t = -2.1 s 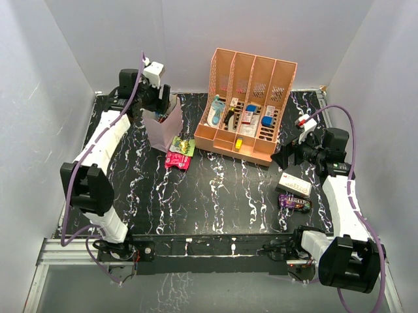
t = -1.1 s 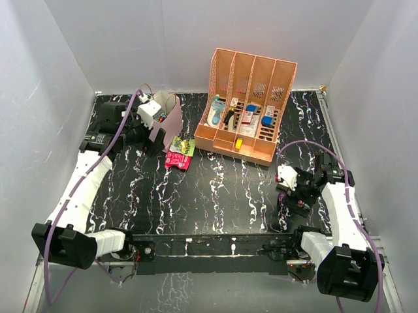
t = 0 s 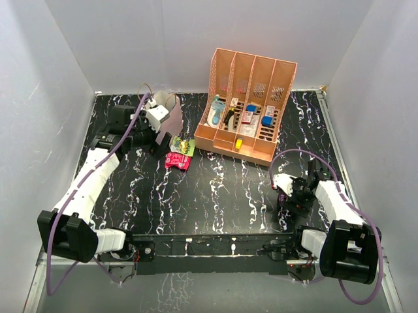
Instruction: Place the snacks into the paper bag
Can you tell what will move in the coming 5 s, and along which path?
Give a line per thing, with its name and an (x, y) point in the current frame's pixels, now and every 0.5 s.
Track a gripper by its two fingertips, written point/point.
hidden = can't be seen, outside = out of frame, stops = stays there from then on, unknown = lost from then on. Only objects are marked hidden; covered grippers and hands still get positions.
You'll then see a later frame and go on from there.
purple candy packet: (295, 203) (291, 199) (282, 189) (270, 160) (253, 147) (240, 140) (240, 141) (238, 139) (225, 129) (205, 117) hidden
robot's left gripper: (155, 135)/(171, 150) (160, 136)/(175, 152) (172, 138)/(185, 154) (196, 143)/(207, 158) (223, 128)/(235, 131) (236, 138)/(245, 133) (239, 143)/(243, 138) (239, 143)/(242, 140) (231, 135)/(233, 134) (200, 115)/(203, 117) (148, 95)/(153, 97)
robot's right gripper: (295, 213)/(299, 198) (292, 209)/(294, 201) (283, 191)/(284, 189) (272, 164)/(273, 162) (252, 141)/(253, 138) (243, 140)/(244, 138) (243, 142)/(244, 139) (241, 147)/(244, 139) (243, 152)/(252, 133) (245, 153)/(254, 134) (246, 163)/(256, 145)

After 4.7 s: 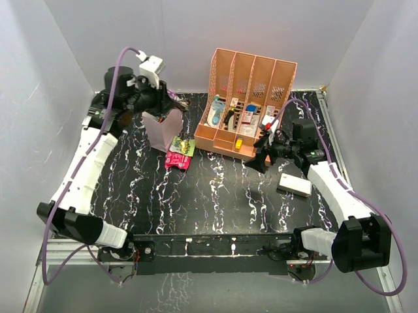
purple candy packet: (176, 100) hidden (157, 99) (163, 105) (163, 110) stops
robot's left gripper: (172, 101)/(176, 103) (142, 90)/(148, 93) (153, 93)/(157, 96) (160, 96)/(164, 99) (160, 96)/(168, 101) (157, 94)/(168, 100) (143, 90)/(160, 101) (155, 127)/(168, 142) (175, 153)/(182, 171) (181, 155)/(187, 172) (182, 157)/(187, 170)
robot's right gripper: (245, 162)/(254, 145) (247, 162)/(257, 143) (248, 163)/(259, 144) (248, 163)/(259, 144) (248, 163)/(259, 144) (249, 163)/(259, 144) (249, 162)/(260, 144) (249, 162)/(261, 144) (251, 160)/(263, 143) stops

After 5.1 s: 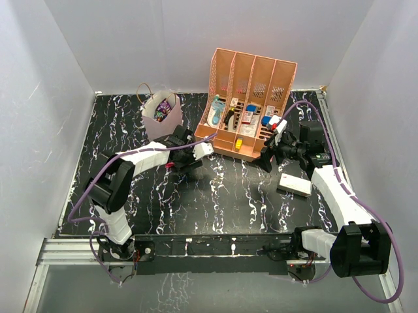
red snack packet: (178, 160) hidden hidden hidden (166, 160) hidden hidden (166, 93) (168, 97) (168, 104) (165, 112)
robot's left gripper: (183, 157)/(187, 170) (183, 159)/(186, 167) (183, 162)/(184, 164) (176, 164)/(176, 165) (172, 157)/(172, 159) (169, 124)/(170, 126) (154, 87)/(155, 88) (158, 94)/(160, 95) (166, 103)/(167, 103) (166, 106)/(167, 106) (164, 115)/(168, 116)

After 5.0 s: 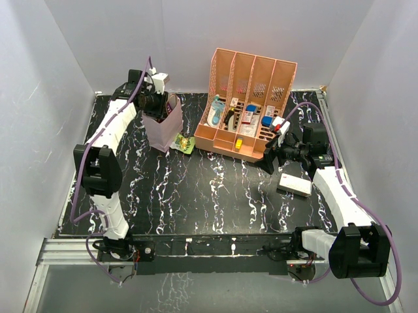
green snack packet: (183, 144) (183, 144) (183, 144) (183, 144) (183, 144) (183, 144) (183, 144) (183, 144) (182, 146) (181, 149) (185, 163)
robot's left gripper: (164, 115)/(168, 117) (159, 109)/(168, 112) (141, 98)/(158, 105) (148, 118)/(164, 130) (178, 140)/(187, 156) (182, 143)/(189, 159) (186, 137)/(191, 153) (186, 135)/(188, 151) (185, 139)/(186, 155) (184, 146)/(185, 159) (185, 165)/(186, 178)

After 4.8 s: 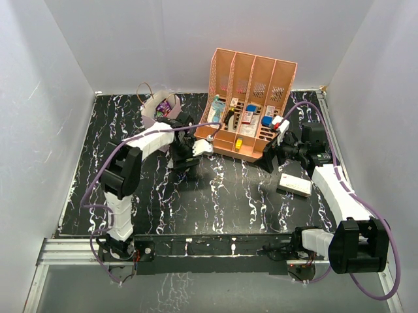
green snack packet: (182, 161) (191, 167) (196, 167) (202, 165) (207, 153) (201, 132) (174, 105) (156, 89) (156, 86) (165, 98) (167, 109)
robot's left gripper: (183, 159)/(184, 172) (189, 163)/(191, 177) (194, 168)/(196, 182) (198, 165)/(200, 179) (201, 151)/(205, 164) (200, 138)/(207, 151) (162, 106)/(174, 114) (143, 89)/(157, 94) (147, 85)/(160, 89) (152, 88)/(162, 91) (150, 92)/(161, 94)

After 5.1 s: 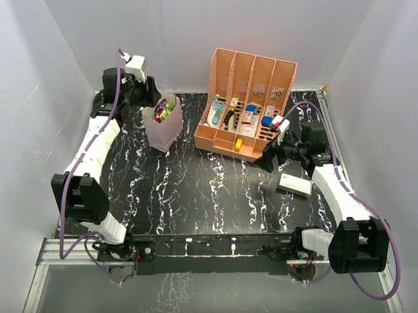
robot's left gripper: (150, 93)/(161, 95) (153, 97)/(163, 100) (159, 98)/(168, 100) (165, 102)/(170, 103) (168, 106)/(171, 107) (167, 106)/(171, 107) (158, 99)/(167, 102) (147, 94)/(165, 101) (120, 93)/(146, 98) (110, 107)/(136, 108) (112, 115)/(138, 118)
robot's right gripper: (254, 161)/(267, 145) (254, 161)/(267, 145) (254, 161)/(267, 145) (254, 161)/(267, 145) (254, 161)/(267, 145) (254, 161)/(267, 145) (254, 161)/(267, 145) (258, 153)/(274, 140) (269, 119)/(292, 111) (274, 114)/(297, 109) (284, 117)/(311, 111)

